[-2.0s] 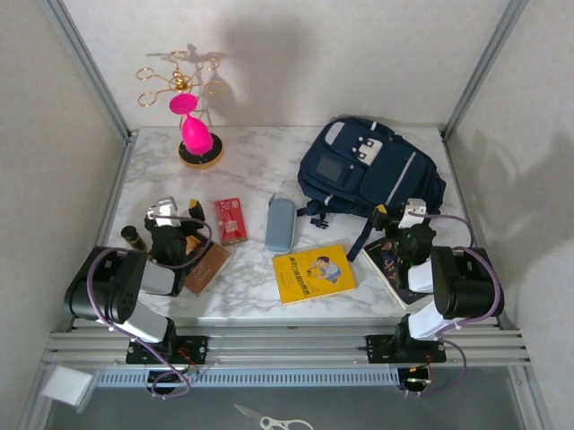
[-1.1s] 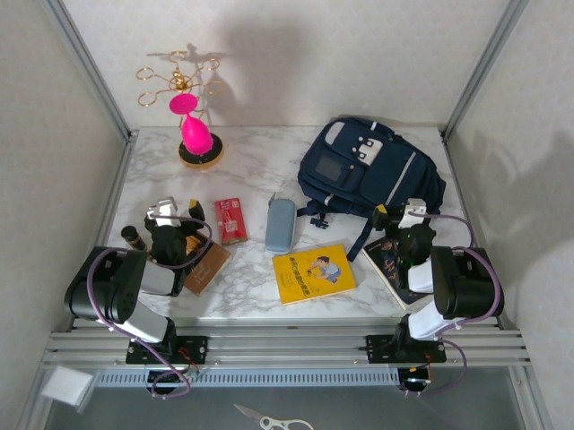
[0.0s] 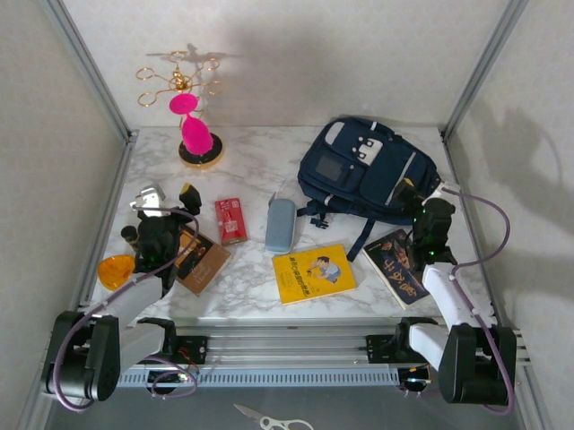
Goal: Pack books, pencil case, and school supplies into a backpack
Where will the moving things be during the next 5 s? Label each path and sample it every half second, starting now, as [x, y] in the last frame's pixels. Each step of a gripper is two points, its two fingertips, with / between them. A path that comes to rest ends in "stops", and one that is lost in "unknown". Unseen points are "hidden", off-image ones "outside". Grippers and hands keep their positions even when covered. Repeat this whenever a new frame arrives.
navy blue backpack: [370, 170] [370, 170] [370, 170] [367, 170] [334, 168] [313, 169] [311, 172] [311, 173] [309, 173] [325, 173] [312, 173]
light blue pencil case: [281, 226] [281, 226] [281, 226] [281, 226] [269, 224] [264, 224] [264, 224] [264, 223] [263, 223] [262, 224] [242, 216]
small red box: [231, 221] [231, 221] [231, 221] [231, 221] [231, 221] [230, 221] [230, 221] [230, 221] [230, 221] [229, 221] [210, 228]
left gripper: [142, 199]/[187, 184] [172, 204]/[203, 185] [231, 221]/[257, 210] [254, 215]/[279, 203] [248, 199]/[272, 188] [254, 198]/[278, 186] [283, 211]/[306, 197] [311, 222]/[331, 208] [318, 217]/[328, 209] [296, 193]/[300, 189] [276, 177]/[282, 171]
right gripper: [404, 178]/[439, 190] [414, 197]/[437, 202] [412, 198]/[425, 213] [408, 206]/[416, 221] [343, 199]/[353, 217] [315, 190]/[328, 211] [348, 175]/[360, 193] [346, 164]/[357, 181] [351, 172]/[355, 178] [345, 174]/[350, 180] [324, 177]/[330, 188]

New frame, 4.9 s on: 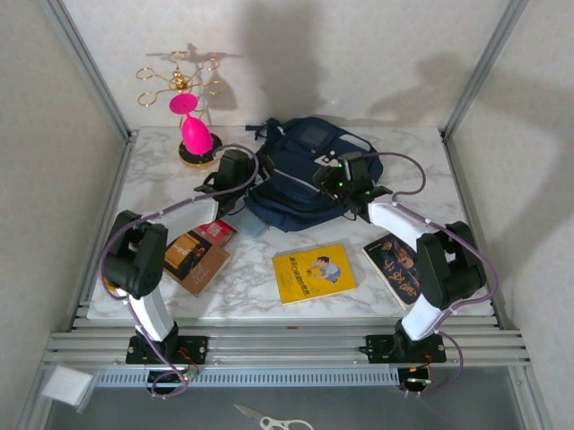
navy blue backpack: [312, 173] [311, 172] [310, 171] [309, 169] [318, 168] [332, 170] [340, 172] [337, 172] stops
light blue pencil case: [242, 216] [239, 216] [239, 216] [235, 215] [228, 213] stops
left gripper: [267, 168]/[272, 163] [310, 216]/[326, 202] [326, 232]/[338, 226] [321, 215]/[327, 210] [314, 204]/[319, 199] [301, 195]/[306, 189] [303, 209]/[317, 211] [322, 209]/[340, 216] [332, 200]/[343, 205] [329, 201]/[333, 204] [322, 202]/[327, 205]
right gripper: [315, 175]/[320, 184] [359, 187]/[370, 205] [350, 190]/[362, 206] [348, 186]/[353, 195] [351, 182]/[355, 191] [348, 183]/[352, 190] [343, 184]/[347, 190] [343, 182]/[347, 188] [343, 181]/[347, 187] [345, 181]/[348, 187] [353, 176]/[357, 186]

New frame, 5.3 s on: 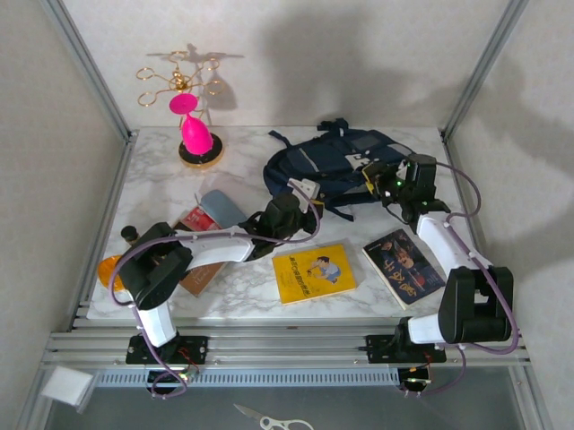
navy blue backpack: [336, 168] [338, 170] [340, 172] [349, 173] [353, 175] [353, 176] [339, 172] [330, 173] [340, 179] stops
left gripper: [319, 202]/[324, 204] [325, 206]/[329, 209] [326, 209]/[330, 212] [322, 213]/[325, 215] [321, 215]/[324, 217] [321, 215]/[325, 218] [308, 212]/[311, 214] [299, 215]/[303, 218] [307, 222]/[311, 225] stops
right gripper: [362, 170]/[367, 184] [351, 178]/[358, 205] [340, 197]/[344, 215] [359, 196]/[362, 204] [350, 198]/[358, 218] [334, 203]/[342, 226] [318, 201]/[323, 213] [327, 199]/[331, 205] [349, 199]/[363, 215] [336, 204]/[350, 231] [335, 206]/[345, 229]

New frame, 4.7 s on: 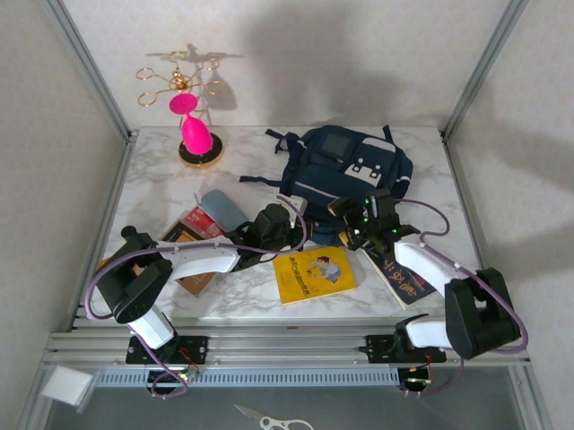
left gripper: [309, 223]/[313, 226] [306, 221]/[309, 223] [302, 218]/[305, 221] [301, 217]/[305, 219] [308, 219]/[311, 222] [308, 219]/[311, 222] [296, 211]/[300, 214] [291, 205]/[296, 207] [295, 205]/[304, 202] [300, 204]/[312, 197] [304, 205]/[316, 197]
right gripper: [328, 207]/[340, 236] [339, 205]/[348, 225] [349, 204]/[355, 215] [363, 200]/[367, 205] [340, 206]/[357, 229] [326, 209]/[334, 236] [335, 205]/[340, 220] [340, 204]/[343, 210] [338, 206]/[342, 211] stops

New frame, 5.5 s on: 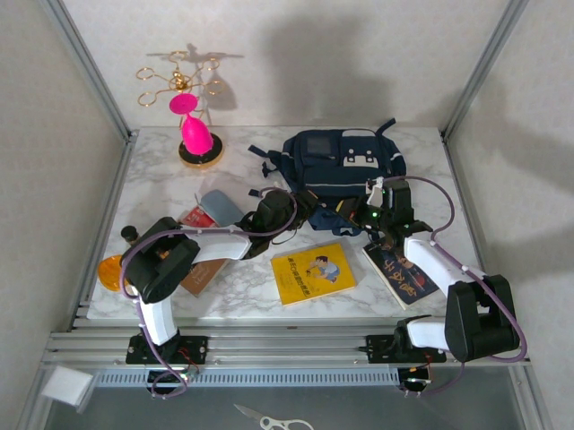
navy blue backpack: [343, 178] [343, 179] [335, 181] [332, 180] [328, 177] [317, 175] [309, 174] stops
yellow book: [313, 273] [313, 273] [313, 273] [313, 273] [313, 273] [313, 273] [313, 273] [313, 273] [312, 274] [304, 271] [293, 264]
left gripper: [309, 205]/[318, 198] [313, 202]/[317, 199] [280, 185]/[283, 182] [270, 185]/[273, 182] [266, 179]/[270, 177] [270, 193]/[279, 195] [279, 211]/[290, 219] [291, 235]/[300, 243] [282, 250]/[291, 261] [275, 251]/[283, 261] [275, 240]/[283, 249]
right gripper: [336, 209]/[339, 212] [338, 211]/[341, 214] [343, 200]/[346, 203] [347, 199]/[350, 203] [338, 207]/[342, 212] [333, 223]/[343, 230] [329, 250]/[347, 262] [325, 278]/[353, 298] [318, 274]/[351, 297] [309, 263]/[341, 285] [301, 249]/[329, 268]

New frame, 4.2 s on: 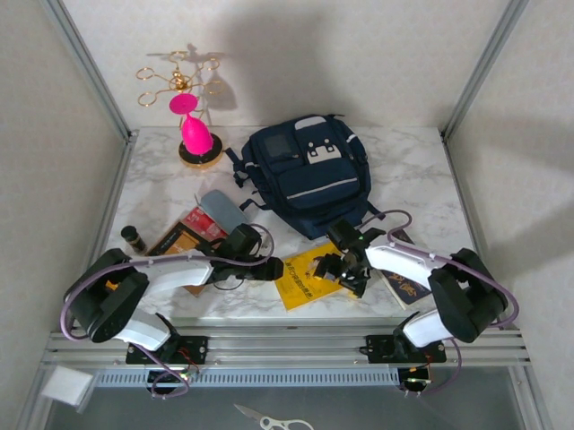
yellow book: [311, 275] [300, 268] [289, 262] [280, 265] [272, 265] [272, 265] [270, 266] [266, 264] [268, 231] [282, 218] [296, 205]
left gripper: [275, 257]/[283, 269] [275, 246]/[283, 257] [275, 236]/[283, 245] [266, 260]/[273, 272] [260, 260]/[267, 271] [260, 263]/[266, 271] [259, 267]/[263, 271] [253, 258]/[257, 261] [248, 224]/[250, 221] [262, 219]/[265, 217] [276, 215]/[279, 212]
right gripper: [314, 271]/[349, 295] [306, 257]/[336, 278] [298, 243]/[324, 262] [281, 239]/[303, 254] [277, 245]/[296, 256] [276, 256]/[289, 263] [280, 257]/[284, 261] [278, 256]/[282, 259] [292, 231]/[295, 235] [301, 223]/[304, 227] [310, 215]/[313, 219]

